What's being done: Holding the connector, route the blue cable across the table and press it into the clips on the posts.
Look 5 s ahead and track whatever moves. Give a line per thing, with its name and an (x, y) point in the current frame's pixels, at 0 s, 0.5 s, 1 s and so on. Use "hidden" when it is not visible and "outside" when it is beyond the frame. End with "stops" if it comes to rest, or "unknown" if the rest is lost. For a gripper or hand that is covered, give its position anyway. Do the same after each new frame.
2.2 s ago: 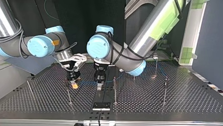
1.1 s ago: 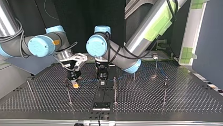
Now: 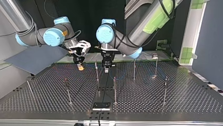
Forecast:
robot's left gripper: (106, 72) (106, 65) (107, 57) (108, 49) (105, 51) (106, 56) (103, 62) (104, 71) (106, 72) (106, 67) (104, 60)
robot's right gripper: (83, 66) (84, 60) (85, 56) (84, 53) (84, 55) (84, 57) (81, 60) (79, 61) (76, 63) (74, 67) (72, 67)

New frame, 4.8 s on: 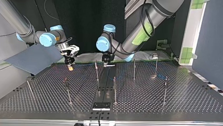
robot's left gripper: (105, 64) (100, 57) (90, 55) (89, 55) (85, 60) (85, 66) (87, 66) (86, 66) (87, 65) (84, 66) (83, 64)
robot's right gripper: (73, 67) (73, 67) (71, 67) (69, 67) (69, 67) (70, 67) (69, 67) (69, 67) (70, 67) (65, 71) (58, 74)

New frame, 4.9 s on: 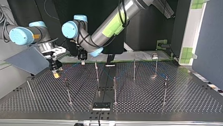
robot's left gripper: (83, 64) (79, 71) (81, 81) (76, 76) (77, 78) (74, 79) (78, 88) (81, 89) (85, 84) (85, 82) (78, 75)
robot's right gripper: (60, 74) (52, 77) (57, 76) stops

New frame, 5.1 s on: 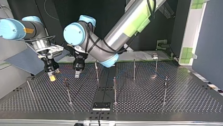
robot's left gripper: (77, 74) (80, 73) (78, 70) (87, 66) (90, 53) (102, 47) (109, 41) (110, 38) stops

